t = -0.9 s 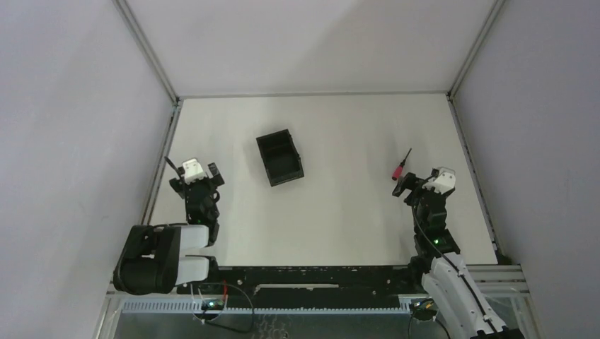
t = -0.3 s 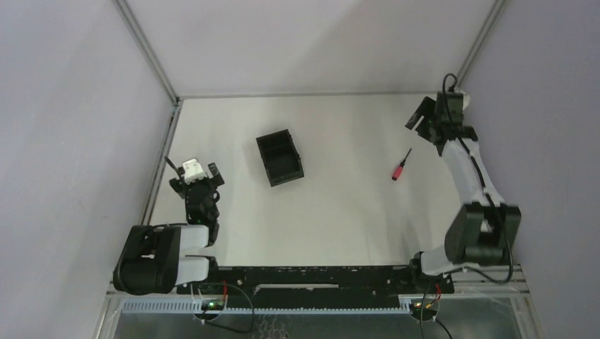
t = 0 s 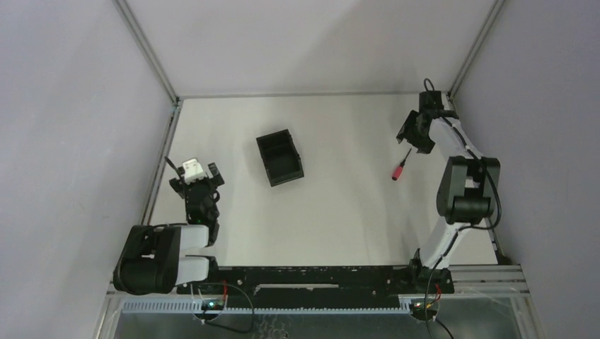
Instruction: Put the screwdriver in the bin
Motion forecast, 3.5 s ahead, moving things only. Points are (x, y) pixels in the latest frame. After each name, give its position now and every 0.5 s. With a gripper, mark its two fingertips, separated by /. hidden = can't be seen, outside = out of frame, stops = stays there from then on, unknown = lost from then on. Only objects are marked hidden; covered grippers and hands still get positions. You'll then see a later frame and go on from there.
red-handled screwdriver: (401, 165) (401, 165) (405, 150) (350, 126) (291, 144) (281, 155) (283, 159) (286, 164)
right gripper: (398, 141)/(417, 152) (392, 164)/(406, 168) (401, 148)/(409, 150) (346, 122)/(354, 122) (288, 145)/(294, 141) (275, 150)/(283, 146) (274, 148)/(283, 144) (279, 144)/(289, 141)

